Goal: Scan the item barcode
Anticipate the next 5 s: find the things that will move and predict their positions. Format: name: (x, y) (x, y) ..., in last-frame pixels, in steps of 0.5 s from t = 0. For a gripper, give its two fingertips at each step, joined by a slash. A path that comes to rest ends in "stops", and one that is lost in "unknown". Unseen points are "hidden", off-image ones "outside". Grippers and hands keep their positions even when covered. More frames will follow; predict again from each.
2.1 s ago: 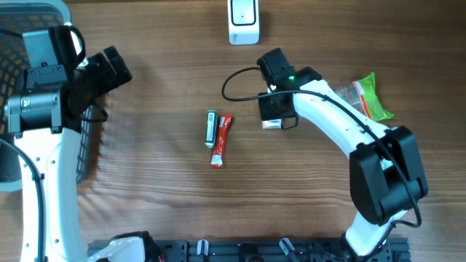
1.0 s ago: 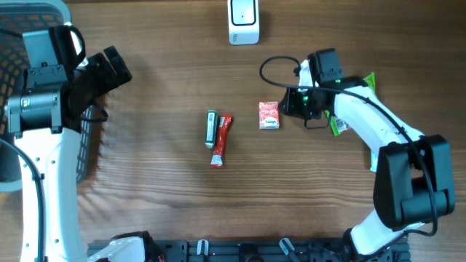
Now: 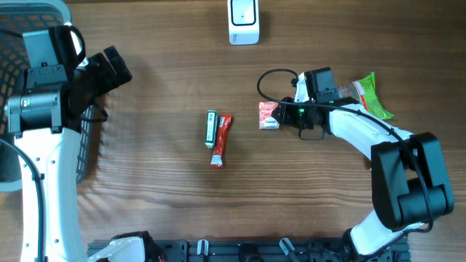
small pink-red packet: (269, 115) (267, 108) (265, 98) (282, 86) hidden hidden hidden hidden hidden (310, 65) (317, 111)
robot's right gripper: (273, 114)/(281, 116) (277, 115)/(277, 115) (274, 99)/(274, 99) (293, 84)/(293, 84) (282, 3)/(283, 3) (248, 2)/(249, 2) (240, 5)/(240, 5) (247, 11)/(247, 11) (266, 17)/(266, 17) (312, 58)/(313, 58) (315, 102)/(326, 99)

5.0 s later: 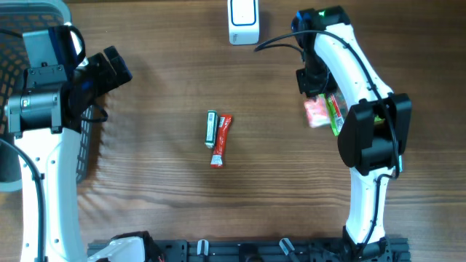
red stick sachet: (221, 140) (221, 140) (221, 140) (221, 140) (221, 140) (221, 140) (228, 140) (248, 135) (272, 126) stops
robot's right gripper: (315, 102)/(326, 99) (297, 98)/(327, 95) (260, 90)/(279, 93) (222, 115)/(236, 116) (218, 122)/(231, 123) (220, 131)/(232, 132) (222, 139)/(229, 140) (252, 121)/(266, 119) (260, 110)/(293, 107) (265, 138)/(273, 139) (263, 137)/(272, 139)

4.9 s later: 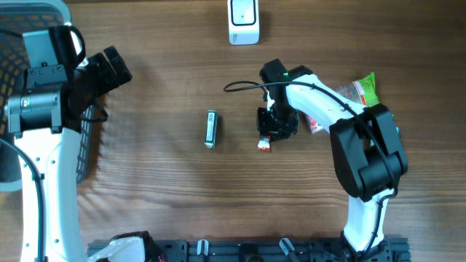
red stick sachet: (272, 126) (270, 124) (270, 124) (270, 124) (270, 124) (269, 124) (267, 119) (265, 114) (264, 111) hidden hidden
robot's right gripper: (262, 138)/(271, 139) (268, 136)/(271, 136) (266, 130)/(287, 129) (271, 129)/(285, 130) (268, 132)/(278, 134) (268, 133)/(275, 135) (269, 138)/(270, 139) (275, 122)/(276, 122) (275, 125)/(275, 124) (292, 68)/(293, 68) (260, 4)/(260, 3)

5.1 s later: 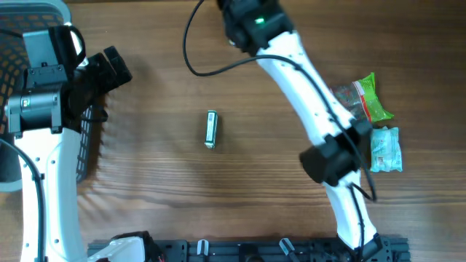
red stick sachet: hidden (255, 3) (250, 14) (257, 25) (264, 36) (304, 55) (326, 102) stops
robot's right gripper: (258, 2)/(258, 1) (267, 5)/(268, 4) (265, 24)/(265, 23) (279, 22)/(280, 21) (276, 43)/(277, 42) (318, 65)/(318, 65) (313, 106)/(345, 102) (241, 89)/(270, 92) (199, 116)/(221, 116) (202, 130)/(218, 130) (205, 130)/(217, 130)

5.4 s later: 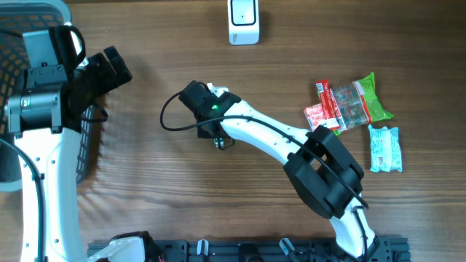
slim green and white pack: (218, 130) (248, 112) (253, 111) hidden hidden hidden (231, 112) (234, 112) hidden (224, 112) hidden
robot's right gripper: (214, 128)/(222, 128) (247, 111)/(253, 112) (249, 112)/(258, 111) (230, 123)/(246, 119) (241, 117)/(248, 116) (241, 116)/(246, 116) (228, 119)/(234, 116) (235, 117)/(240, 116) (217, 104)/(221, 104) (227, 121)/(246, 123) (221, 109)/(244, 105)

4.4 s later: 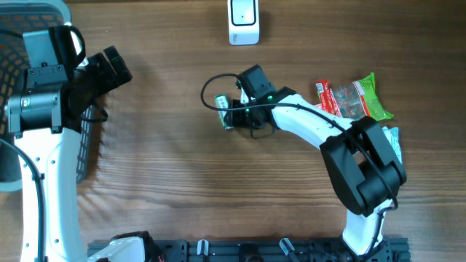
slim green and white pack: (224, 112) hidden hidden hidden hidden (229, 40) (230, 28) (231, 14) (239, 7) (243, 10) (246, 8)
robot's right gripper: (225, 120)/(239, 121) (223, 110)/(247, 106) (217, 124)/(238, 117) (223, 122)/(237, 118) (224, 116)/(232, 114) (227, 70)/(234, 70) outside (237, 12)/(240, 16) (246, 11)/(249, 14) (251, 13)/(254, 17) (250, 6)/(252, 9)

